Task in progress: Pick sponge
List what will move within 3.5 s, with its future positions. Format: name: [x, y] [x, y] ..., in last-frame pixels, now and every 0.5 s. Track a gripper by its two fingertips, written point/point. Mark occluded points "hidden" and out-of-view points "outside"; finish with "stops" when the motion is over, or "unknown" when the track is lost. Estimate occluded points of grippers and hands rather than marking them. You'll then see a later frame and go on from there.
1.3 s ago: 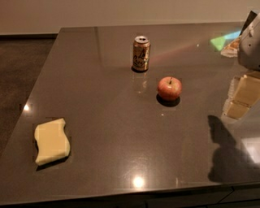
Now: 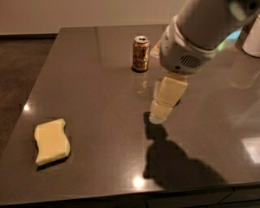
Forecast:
yellow sponge: [52, 142] [52, 142] [52, 142] [52, 142] [52, 142] [53, 141] [56, 136] [58, 125]
robot gripper: [155, 122]/[154, 107] [118, 136]/[115, 119] [85, 152]/[84, 130] [63, 166]/[64, 139] [51, 177]/[53, 143] [51, 165]/[52, 138] [54, 155]/[54, 132] [57, 142]/[54, 122]

